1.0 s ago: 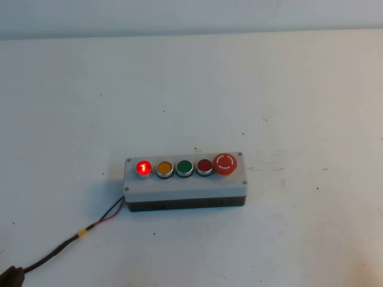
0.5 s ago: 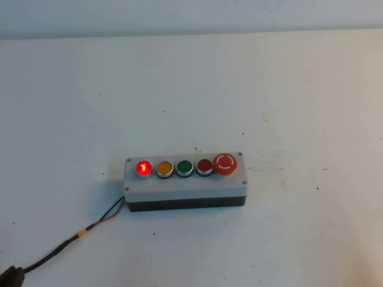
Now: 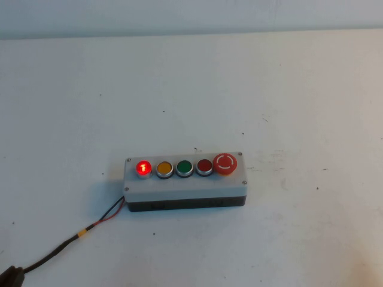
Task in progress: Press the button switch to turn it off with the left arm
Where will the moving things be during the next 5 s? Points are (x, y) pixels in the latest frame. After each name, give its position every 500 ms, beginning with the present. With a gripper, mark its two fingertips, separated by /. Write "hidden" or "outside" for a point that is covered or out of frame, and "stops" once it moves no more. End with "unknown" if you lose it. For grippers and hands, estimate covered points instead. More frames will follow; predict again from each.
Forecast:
robot's left gripper: (17, 277)/(17, 277) (22, 266)/(22, 266) (23, 247)/(23, 247) (57, 176)/(57, 176) (139, 156)/(139, 156) (144, 166)/(144, 166) (144, 166)/(144, 166) (145, 163)/(145, 163) (97, 133)/(97, 133) (33, 207)/(33, 207) (30, 228)/(30, 228)

